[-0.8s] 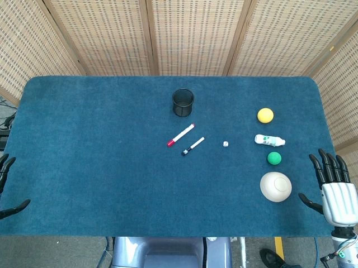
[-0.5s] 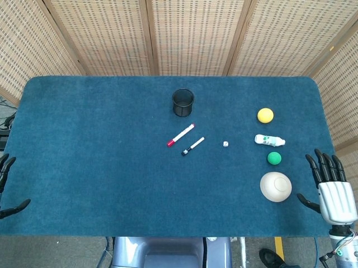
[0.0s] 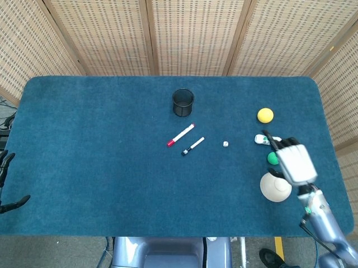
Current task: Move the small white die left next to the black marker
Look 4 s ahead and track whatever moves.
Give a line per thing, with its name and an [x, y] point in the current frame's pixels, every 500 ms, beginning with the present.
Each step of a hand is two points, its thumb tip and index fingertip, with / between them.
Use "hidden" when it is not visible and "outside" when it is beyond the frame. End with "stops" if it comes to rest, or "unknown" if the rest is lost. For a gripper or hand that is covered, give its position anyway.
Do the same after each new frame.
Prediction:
small white die: [225, 144] [225, 144] [225, 144] [225, 144] [225, 144] [225, 144] [218, 142] [212, 133] [208, 141]
left robot hand: [30, 196]/[15, 154] [32, 192]/[19, 150] [34, 189]/[21, 147] [35, 190]/[22, 148] [34, 189]/[21, 147] [33, 189]/[20, 147] [33, 190]/[19, 148] [31, 192]/[17, 149] [30, 192]/[16, 149]
right robot hand: [269, 170]/[264, 131] [229, 147]/[227, 136] [224, 147]/[223, 140] [229, 147]/[227, 140] [228, 146]/[226, 141] [227, 146]/[226, 141] [220, 144]/[218, 138] [214, 136]/[212, 129] [217, 133]/[213, 117]

